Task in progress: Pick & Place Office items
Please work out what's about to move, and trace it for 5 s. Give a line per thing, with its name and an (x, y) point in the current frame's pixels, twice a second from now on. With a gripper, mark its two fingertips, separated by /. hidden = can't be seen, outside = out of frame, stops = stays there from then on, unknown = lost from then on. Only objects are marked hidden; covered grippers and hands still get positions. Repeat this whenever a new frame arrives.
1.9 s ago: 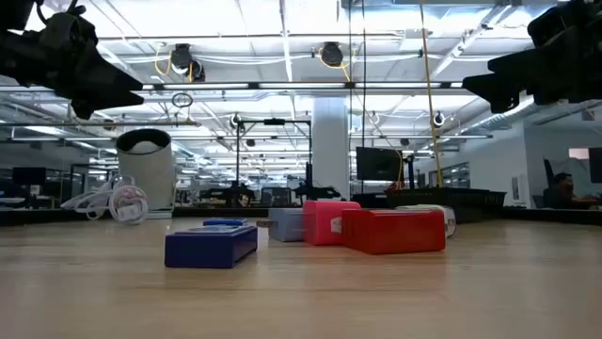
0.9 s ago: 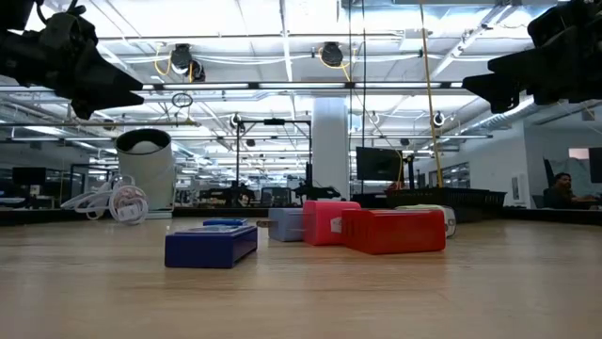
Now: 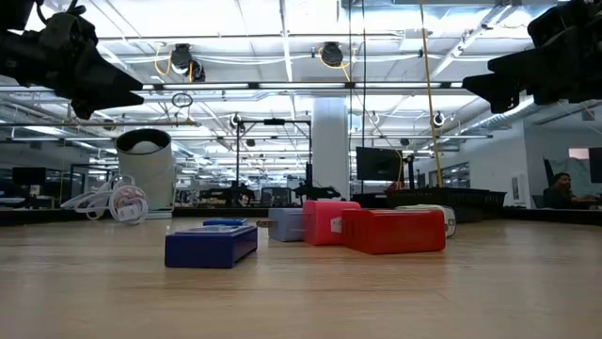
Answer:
small blue charger: (225, 227) (225, 227) (225, 227) (225, 227) (225, 227) (225, 227) (225, 227) (225, 227) (225, 227) (230, 219) (271, 141)
robot's left gripper: (145, 101)/(144, 88) (145, 101)/(144, 88) (145, 101)/(144, 88) (146, 101)/(144, 89) (151, 71)/(150, 57) (171, 84)/(166, 63) (225, 91)/(204, 48) (238, 194)/(221, 195) (240, 229)/(232, 234) (246, 229)/(241, 236) (291, 135)/(288, 141)

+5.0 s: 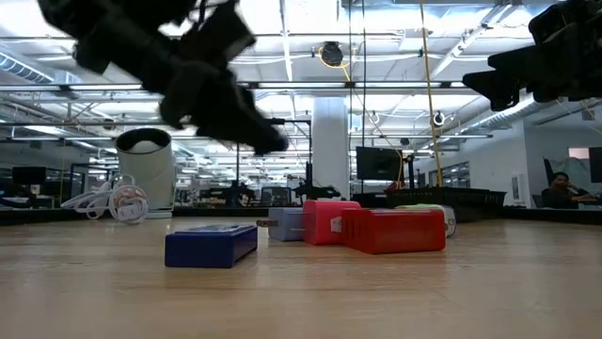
small blue charger: (271, 141) (309, 73) (309, 90) (318, 89) (341, 100) (360, 100) (376, 101) (378, 102) (386, 110) (405, 127) (423, 144)
robot's left gripper: (291, 135)/(288, 141) (317, 60)/(323, 82) (318, 79)/(324, 99) (323, 77)/(327, 97) (361, 85)/(368, 112) (384, 80)/(391, 108) (384, 81)/(393, 107) (373, 79)/(387, 105) (337, 60)/(332, 56) (246, 61)/(229, 45) (190, 82)/(177, 54)
robot's right gripper: (493, 99)/(468, 110) (493, 86)/(468, 105) (485, 49)/(465, 78) (438, 96)/(437, 122) (398, 104)/(401, 130) (378, 93)/(378, 122) (376, 98)/(375, 116) (376, 103)/(376, 107) (381, 96)/(381, 101) (396, 96)/(396, 100) (425, 147)/(427, 148)

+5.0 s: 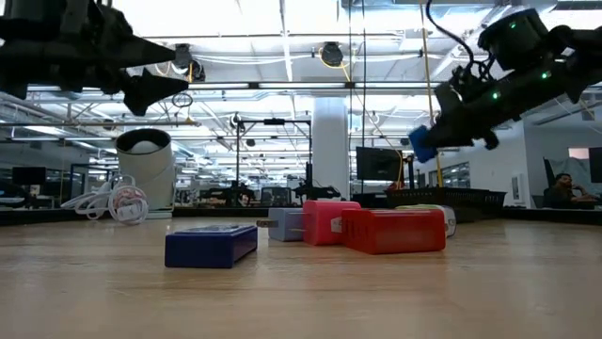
small blue charger: (423, 144) (457, 166) (462, 179) (462, 180) hidden hidden hidden hidden hidden hidden hidden
robot's left gripper: (190, 82)/(177, 54) (189, 82)/(176, 53) (189, 82)/(176, 52) (188, 80)/(171, 47) (188, 80)/(172, 48) (188, 80)/(172, 48) (187, 87)/(172, 56) (189, 92)/(180, 63) (182, 88)/(171, 54) (154, 87)/(139, 55) (144, 92)/(123, 65)
robot's right gripper: (425, 147)/(427, 148) (458, 168)/(462, 168) (462, 183)/(466, 183) (461, 183)/(467, 184) (455, 181)/(469, 182) (410, 133)/(421, 144) (412, 84)/(395, 103) (447, 175)/(421, 176) (435, 223)/(409, 217) (436, 237)/(409, 227) (441, 244)/(414, 234)

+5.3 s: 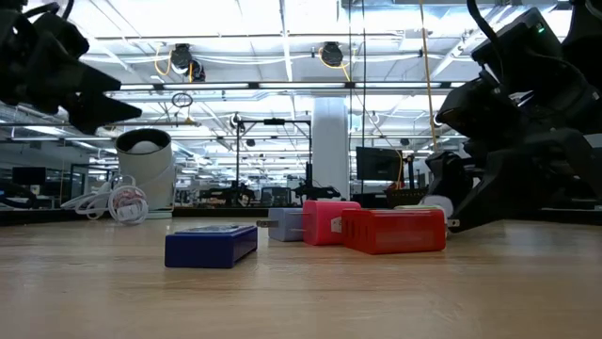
rounded white charger: (435, 213) (427, 213) (418, 217) (407, 215) (397, 210) (393, 216) (392, 207) (395, 143) (413, 138) hidden hidden
robot's right gripper: (439, 241)/(413, 231) (438, 241)/(417, 238) (429, 230)/(414, 234) (404, 215)/(401, 217) (392, 219)/(392, 215) (382, 230)/(382, 223) (384, 229)/(383, 226) (383, 110)/(384, 118) (409, 140)/(418, 141) (423, 176)/(434, 177) (427, 180)/(438, 180)

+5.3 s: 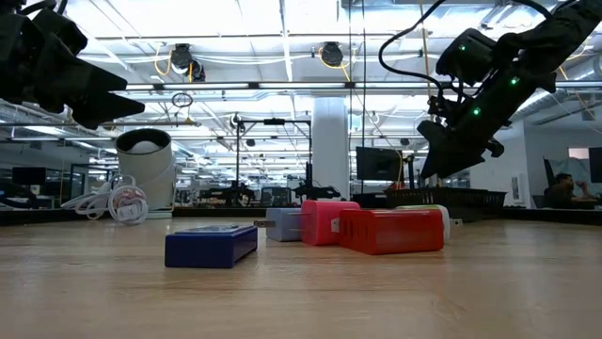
flat navy charger: (212, 247) (212, 247) (212, 247) (212, 247) (212, 247) (212, 247) (212, 247) (212, 247) (211, 247) (202, 245) (183, 243)
robot's left gripper: (145, 107)/(127, 85) (145, 107)/(127, 85) (145, 107)/(127, 85) (146, 104)/(128, 80) (149, 78)/(133, 33) (151, 92)/(138, 42) (184, 85)/(161, 32) (229, 156)/(208, 140) (181, 235)/(232, 220) (167, 260)/(232, 247) (144, 264)/(171, 265)
robot's right gripper: (425, 180)/(439, 180) (406, 164)/(419, 167) (382, 90)/(377, 108) (447, 18)/(412, 45) (454, 13)/(417, 40) (454, 15)/(417, 42) (425, 30)/(398, 54) (404, 38)/(385, 60) (392, 29)/(378, 52) stops

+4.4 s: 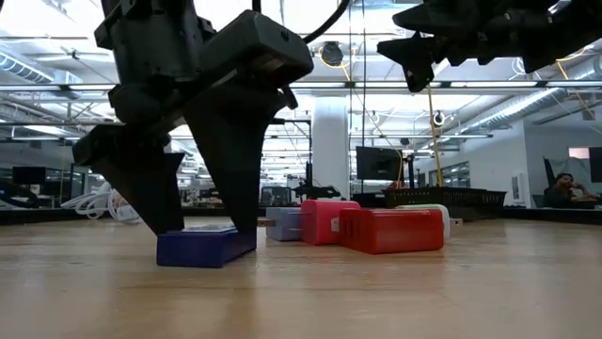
flat navy charger: (206, 246) (187, 243) (174, 241) (197, 208) (272, 128) (317, 93) (325, 91) (325, 88) (328, 92) (363, 78) (383, 81)
robot's left gripper: (177, 253)/(243, 237) (143, 264)/(182, 263) (147, 258)/(162, 268) (204, 193)/(205, 202) (298, 98)/(296, 114) (323, 83)/(322, 99) (329, 80)/(330, 95) (329, 72)/(336, 90) (291, 16)/outside (211, 55)/(191, 11) (173, 78)/(148, 36)
robot's right gripper: (392, 29)/(377, 52) (392, 29)/(377, 52) (392, 29)/(378, 53) (390, 31)/(377, 56) (349, 70)/(345, 92) (327, 85)/(326, 106) (326, 87)/(326, 103) (326, 91)/(326, 96) (330, 94)/(329, 99) (366, 80)/(365, 85) (397, 78)/(397, 83)

